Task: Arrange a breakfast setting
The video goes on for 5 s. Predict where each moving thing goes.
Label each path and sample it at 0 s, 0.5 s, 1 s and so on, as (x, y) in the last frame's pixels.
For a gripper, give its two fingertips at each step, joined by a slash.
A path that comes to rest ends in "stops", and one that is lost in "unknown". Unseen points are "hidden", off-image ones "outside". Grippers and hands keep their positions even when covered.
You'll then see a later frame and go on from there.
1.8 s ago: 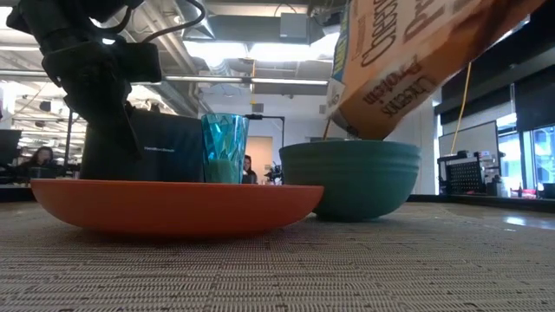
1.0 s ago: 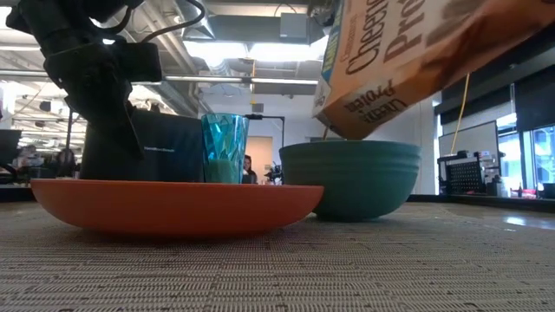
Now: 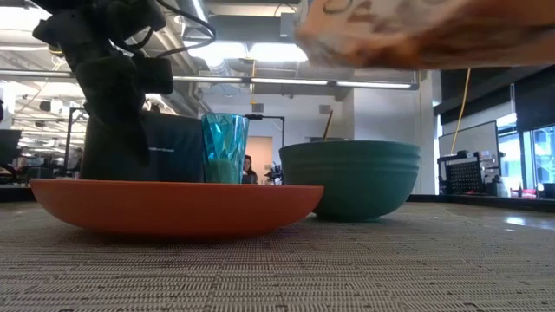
Cheerios cereal box: (442, 9) (364, 0) (360, 0) (356, 0) (356, 0) (357, 0) (356, 0) (365, 8) (362, 21) (366, 20) (405, 30)
brown-handled utensil: (324, 138) (324, 138) (324, 138) (324, 138) (324, 138) (324, 138) (324, 138) (324, 138) (317, 138) (307, 138) (307, 138)
robot's left gripper: (147, 165)/(146, 158) (169, 127)/(171, 113) outside outside outside outside outside outside outside outside outside

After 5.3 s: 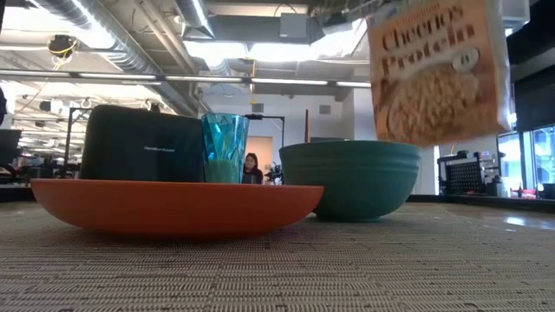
Cheerios cereal box: (438, 62) (443, 105) (446, 129) stops
robot's left gripper: outside outside outside outside (267, 1)/outside (236, 4)/outside (163, 62)/(164, 54) (70, 167)/(66, 165) (50, 225)/(48, 226) (98, 209)/(98, 209) (94, 213)/(94, 213)
robot's right gripper: outside (452, 50)/(452, 50) (450, 66)/(452, 66) (440, 46)/(454, 49) (439, 32)/(455, 36) (434, 23)/(448, 29) outside outside (376, 37)/(376, 37) (371, 31)/(371, 31) (381, 40)/(381, 40)

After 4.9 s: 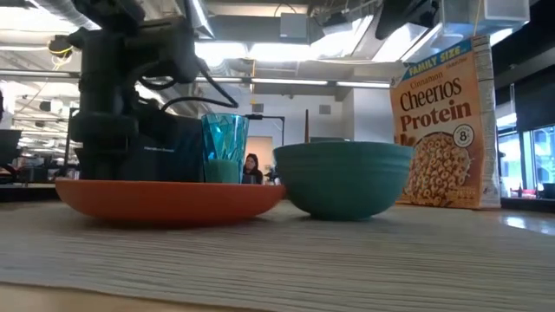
slice of bread: hidden hidden hidden hidden hidden hidden hidden hidden (167, 60) (192, 55) (175, 127)
robot's left gripper: (100, 211)/(100, 211) (55, 216)/(55, 216) (113, 155)/(116, 151) (168, 82)/(176, 73) (177, 76)/(184, 73) (145, 108)/(151, 108) (141, 118)/(145, 118) (143, 103)/(144, 103) (173, 33)/(173, 32) (201, 38)/(201, 37) (177, 117)/(177, 115)
robot's right gripper: (379, 39)/(379, 39) (378, 43)/(378, 43) (358, 34)/(359, 36) (354, 30)/(357, 47) (354, 28)/(356, 45) (339, 28)/(347, 45) (331, 24)/(341, 42) stops

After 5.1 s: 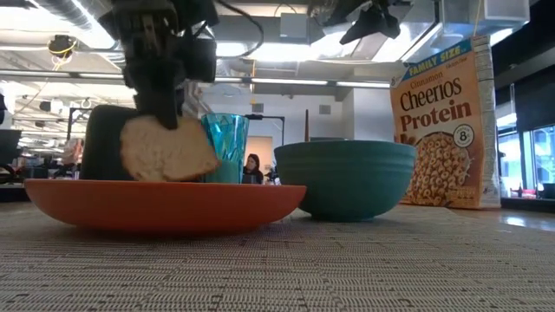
slice of bread: (166, 149) (162, 169) (160, 180) stops
robot's left gripper: (172, 131)/(172, 129) (170, 149)/(171, 140) (237, 56)/(237, 44) (254, 46)/(252, 38) (238, 64)/(237, 57) (242, 63)/(243, 55) (243, 63)/(245, 55) (263, 42)/(264, 34) outside outside outside
robot's right gripper: (331, 25)/(341, 43) (362, 44)/(373, 61) outside outside outside outside outside outside outside/(453, 14) outside outside

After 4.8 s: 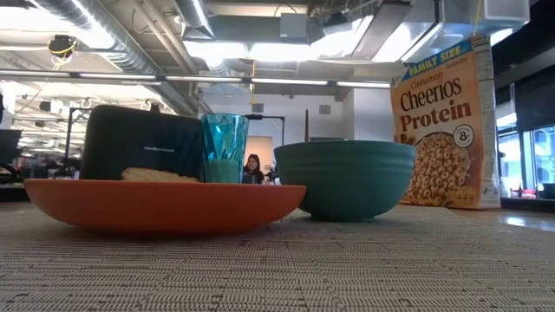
red apple: hidden hidden hidden hidden hidden hidden hidden hidden (417, 62) (381, 81) (253, 75)
robot's left gripper: outside outside outside outside outside outside outside outside outside (406, 11)/(406, 11) (270, 32)/(270, 32)

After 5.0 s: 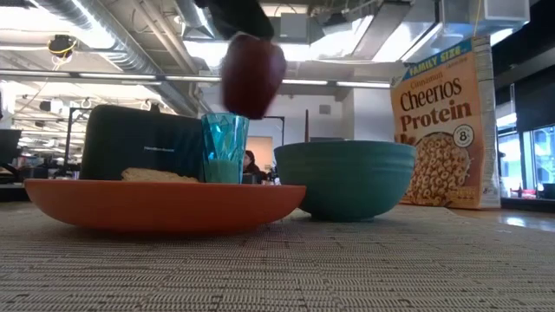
red apple: (253, 75) (346, 47) (410, 79) (417, 155) (413, 177) stops
robot's left gripper: (270, 32)/(270, 32) outside outside (431, 82)/(431, 81) (424, 93)/(426, 82) outside (288, 36)/(293, 29) (296, 116)/(302, 114) (305, 114)/(307, 113) (312, 126)/(313, 125) (318, 139)/(319, 139)

